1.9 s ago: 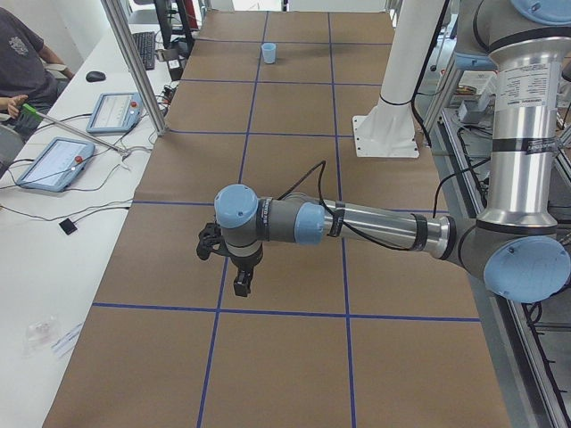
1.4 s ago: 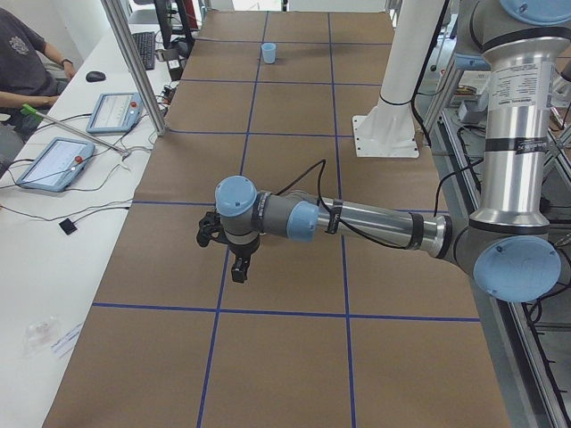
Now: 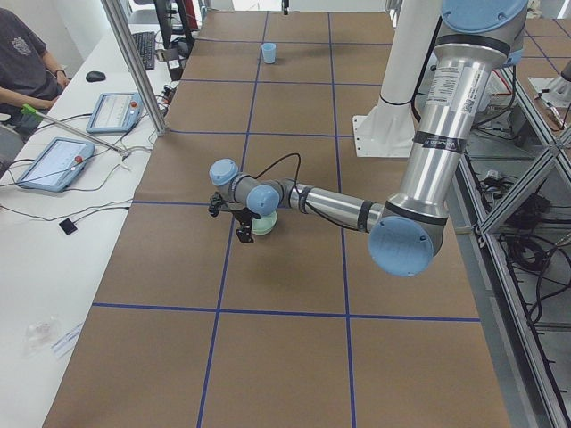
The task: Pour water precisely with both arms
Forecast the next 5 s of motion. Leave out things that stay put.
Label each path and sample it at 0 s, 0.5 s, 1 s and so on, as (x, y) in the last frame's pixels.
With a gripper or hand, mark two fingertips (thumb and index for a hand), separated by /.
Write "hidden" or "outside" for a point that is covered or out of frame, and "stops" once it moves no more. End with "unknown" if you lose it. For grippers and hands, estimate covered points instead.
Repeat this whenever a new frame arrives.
pale green bowl: (261, 221) hidden hidden hidden hidden hidden (279, 128) stops
robot's left gripper: (251, 241)/(258, 220) (254, 243)/(260, 227) (258, 219)/(258, 219) (254, 164)/(254, 163) (271, 137)/(271, 136) (277, 138)/(277, 137) (280, 137)/(280, 137) (279, 140)/(279, 133) (273, 128)/(273, 111) (271, 123)/(271, 105) (269, 125)/(269, 107)
robot's right gripper: (287, 16)/(285, 9) (287, 17)/(285, 10) (287, 17)/(285, 10) (287, 17)/(284, 10) (286, 17)/(284, 10) (287, 17)/(284, 10) (287, 17)/(284, 10) (286, 18)/(283, 11) (283, 23)/(278, 17) (278, 35)/(271, 29) (279, 40)/(271, 35)

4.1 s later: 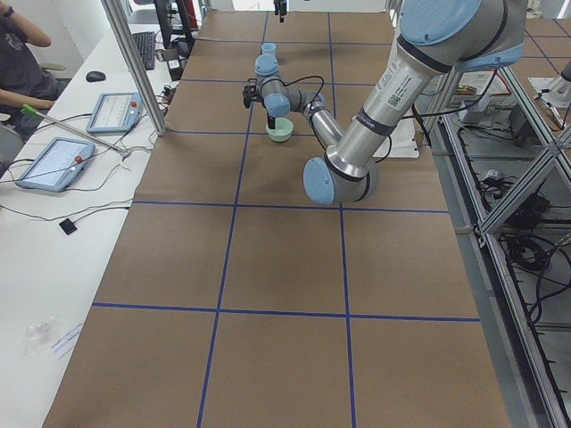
hand on the right: outside outside outside (50, 62)/(55, 66) (56, 68)/(62, 70) (63, 73)/(69, 74) (68, 78)/(74, 78) stops
robot's left gripper: (272, 126)/(272, 108) (270, 123)/(270, 105) (269, 125)/(269, 107) (269, 126)/(269, 108) (269, 126)/(269, 108) (269, 126)/(269, 108) (269, 126)/(269, 108) (270, 127)/(269, 109) (269, 128)/(269, 110) (269, 127)/(268, 109) (260, 145)/(259, 126)
robot's right gripper: (281, 25)/(276, 19) (277, 38)/(271, 32) (279, 40)/(271, 35) (278, 41)/(270, 35) (279, 43)/(270, 37) (280, 48)/(271, 41) (276, 51)/(268, 44) (274, 56)/(266, 49) (273, 58)/(266, 51) (269, 57)/(263, 52) (264, 54)/(258, 48)

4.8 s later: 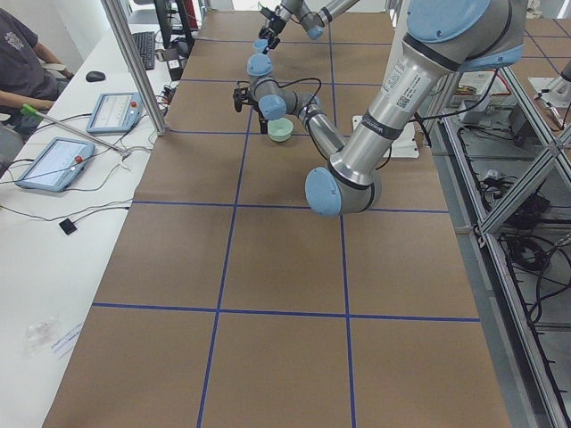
light blue cup: (261, 49) (269, 64) (277, 80) (283, 93) (281, 99) (280, 105) (279, 109) (278, 109) (277, 108) (278, 105) (278, 101)
robot's left gripper: (264, 134)/(263, 116) (253, 166)/(254, 146) (244, 186)/(248, 166) (239, 198)/(244, 177) (240, 201)/(244, 180) stops
robot's right gripper: (264, 55)/(258, 49) (265, 64)/(259, 57) (276, 87)/(270, 78) (289, 107)/(283, 95) (290, 113)/(282, 101) (289, 115)/(279, 104) (286, 115)/(275, 105) (285, 112)/(273, 103) (284, 108)/(272, 100) stops

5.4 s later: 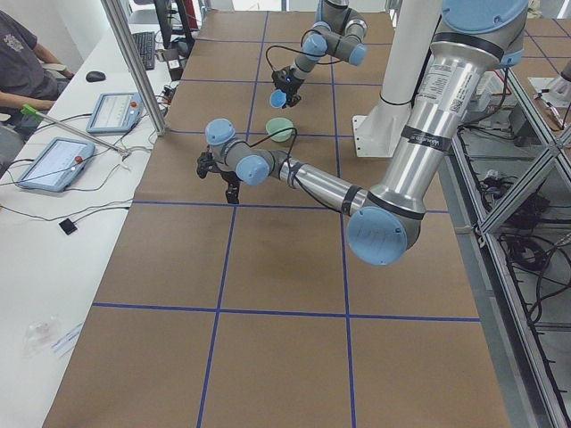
light blue cup: (278, 99) (272, 83) (271, 69) (274, 57) (276, 51) stops
robot's left gripper: (236, 203)/(241, 182) (236, 199)/(241, 178) (235, 195)/(239, 174) (235, 193)/(239, 172) (235, 192)/(239, 171) (236, 180)/(238, 160) (246, 163)/(246, 143) (258, 151)/(257, 133) (268, 145)/(267, 128) (281, 145)/(280, 128) (283, 143)/(283, 128)
robot's right gripper: (284, 108)/(276, 96) (273, 89)/(269, 80) (271, 61)/(268, 55) (277, 54)/(274, 49) (275, 52)/(273, 47) (276, 54)/(274, 49) (279, 56)/(276, 49) (281, 56)/(277, 50) (279, 48)/(276, 43) (274, 37)/(271, 32) (268, 26)/(264, 19)

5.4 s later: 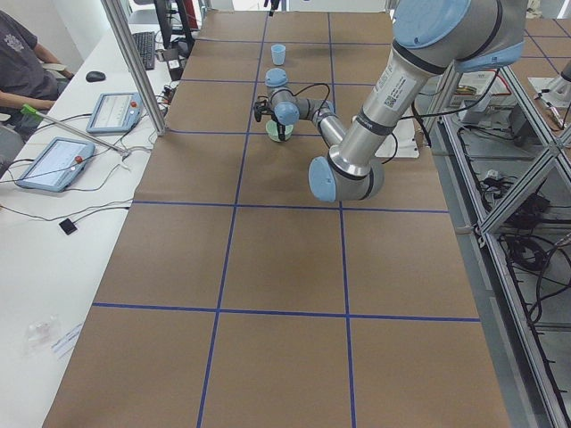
pale green bowl: (279, 130) (278, 132) (277, 134) (276, 172) (276, 218) (275, 236) (274, 244) stops
robot's left gripper: (283, 141)/(282, 131) (282, 136)/(282, 136) (278, 142)/(278, 142) (280, 186)/(280, 186) (274, 229)/(275, 229) (272, 249)/(272, 249) (272, 256)/(272, 255) (265, 259)/(268, 243) (238, 260)/(247, 234) (234, 285)/(243, 255) (239, 291)/(246, 260)
robot's right gripper: (271, 17)/(266, 9) (278, 13)/(273, 5) (278, 9)/(272, 1) stops

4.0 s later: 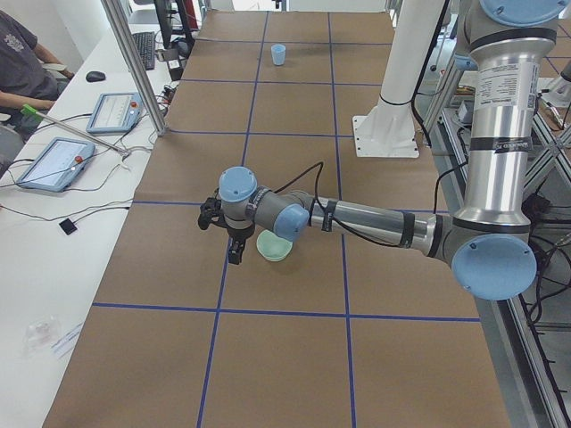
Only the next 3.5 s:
robot's left gripper: (238, 260)/(248, 234) (233, 285)/(243, 255) (238, 291)/(246, 260) stops

